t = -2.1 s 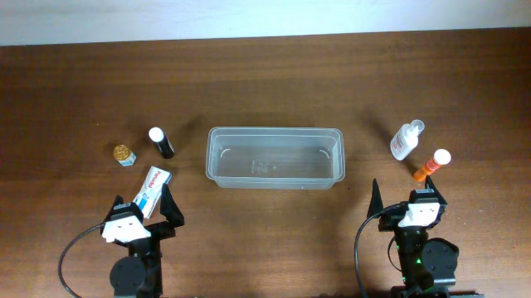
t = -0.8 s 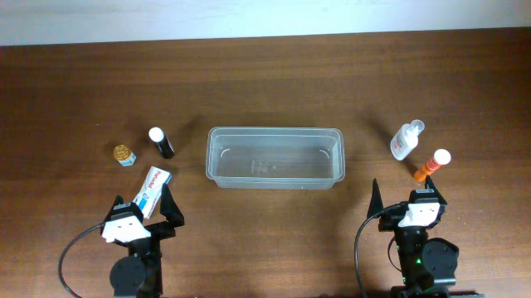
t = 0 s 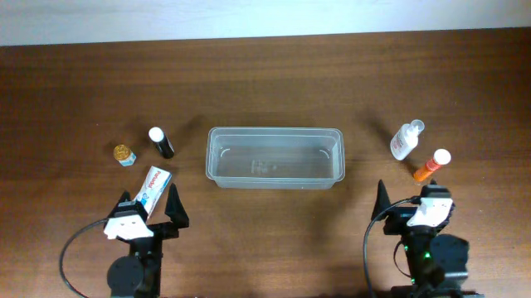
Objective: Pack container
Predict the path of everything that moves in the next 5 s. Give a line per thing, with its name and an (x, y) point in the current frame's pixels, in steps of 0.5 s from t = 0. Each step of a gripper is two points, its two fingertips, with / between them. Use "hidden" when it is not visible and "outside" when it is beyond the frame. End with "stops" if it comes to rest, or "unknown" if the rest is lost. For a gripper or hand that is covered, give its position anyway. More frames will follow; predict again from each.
white bottle with clear cap: (406, 141) (406, 141) (406, 141) (406, 141) (406, 141) (402, 132) (397, 123) (329, 139) (328, 143) stops
robot's left gripper: (129, 193)/(172, 186) (124, 159)/(169, 149) (139, 140)/(183, 131) stops
robot's right gripper: (381, 183)/(425, 183) (389, 151)/(437, 152) (398, 105)/(445, 107) (391, 127)/(429, 129) (399, 133)/(414, 134) (403, 133)/(411, 133) (398, 119)/(406, 119) (332, 133)/(338, 131) (321, 135)/(327, 135) (331, 133)/(337, 133) (323, 136)/(344, 134)

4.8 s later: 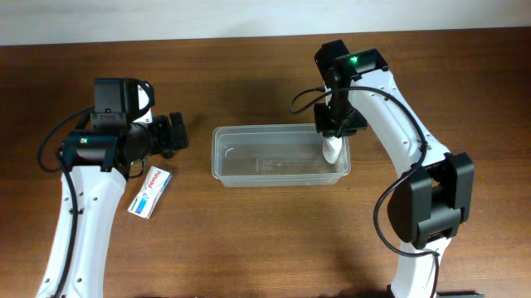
orange tube with white cap: hidden hidden hidden (432, 166) (432, 166) (432, 166) (419, 161) (387, 150) (354, 149) (335, 161) (334, 161)
robot's right gripper: (329, 136)/(338, 136) (323, 136)/(344, 134) (328, 125)/(352, 122) (429, 105)/(460, 119) (426, 152)/(453, 166) (422, 159)/(441, 167) (428, 161)/(436, 165) (410, 145)/(418, 147) (345, 142)/(353, 141) (334, 155)/(341, 155) (328, 159)/(344, 158)

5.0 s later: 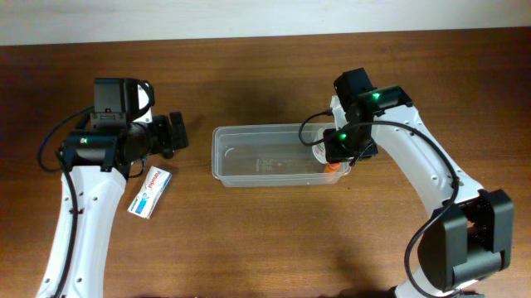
dark bottle with white cap: (162, 143) (162, 143) (162, 143) (162, 143) (165, 139) (168, 135) (205, 128) (272, 139) (295, 151) (299, 155) (303, 159)
robot's left gripper: (139, 140)/(182, 130) (139, 140)/(182, 130) (130, 131)/(173, 120) (135, 132)/(171, 119) (151, 142)/(168, 135) (155, 140)/(164, 136) (186, 104)/(196, 102) (276, 122)/(286, 124) (292, 142)/(301, 144) (302, 144)/(311, 147) (299, 144)/(317, 150)
robot's right gripper: (328, 159)/(344, 158) (327, 139)/(344, 133) (406, 120)/(441, 128) (406, 129)/(439, 138) stops

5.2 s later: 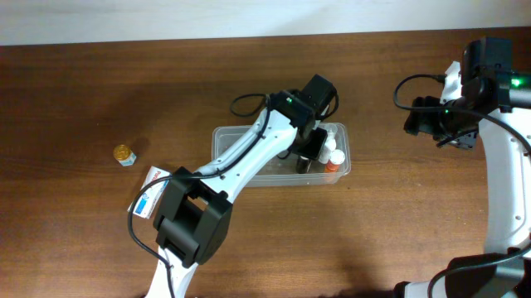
small jar with gold lid: (124, 155) (124, 155) (124, 155) (124, 155) (124, 155) (124, 154) (127, 141) hidden (289, 137) (286, 143) (285, 150)
robot's left gripper: (297, 145)/(316, 152) (230, 93)/(274, 101) (83, 119)/(127, 101) (104, 165)/(139, 147) (116, 166)/(137, 154) (120, 165)/(133, 158) (129, 132)/(144, 128) (240, 107)/(253, 118) (282, 133)/(291, 145) (280, 136)/(288, 147) (278, 146)/(287, 156)

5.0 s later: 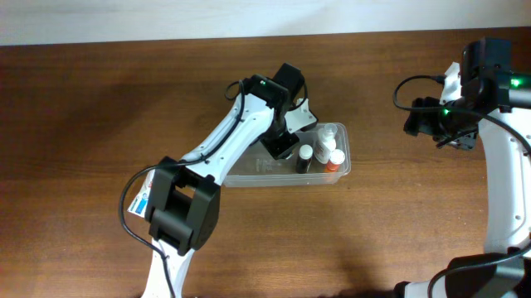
white and blue Panadol box: (150, 192) (150, 192) (150, 192) (150, 192) (150, 192) (152, 191) (155, 190) (158, 189) (205, 153) (251, 126) (247, 164)
robot's left gripper: (278, 146)/(287, 157) (278, 150)/(288, 161) (273, 145)/(290, 164) (187, 79)/(230, 93) (129, 150)/(173, 147) (137, 193)/(176, 191) (147, 202)/(174, 201) (154, 201)/(167, 200) (170, 130)/(178, 130) (244, 121)/(254, 136) (251, 140)/(256, 151)

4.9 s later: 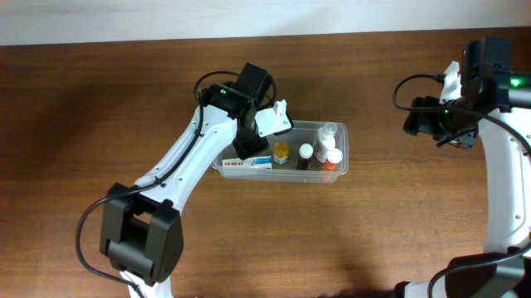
robot's left gripper: (251, 138)/(257, 151) (239, 128)/(242, 132) (202, 86)/(206, 87) (217, 100)/(220, 101) (226, 103)/(229, 105) (224, 112)/(228, 113) (224, 116)/(227, 117) (218, 118)/(231, 124) (207, 82)/(235, 94) (153, 66)/(195, 67) (113, 88)/(155, 81)
robot's right gripper: (405, 127)/(438, 136) (408, 128)/(435, 135) (408, 151)/(408, 151) (361, 185)/(361, 185) (350, 192)/(351, 192) (347, 183)/(347, 183) (345, 178)/(346, 178) (344, 177)/(346, 177) (360, 172)/(365, 173) (364, 85)/(407, 87) (370, 96)/(415, 96)

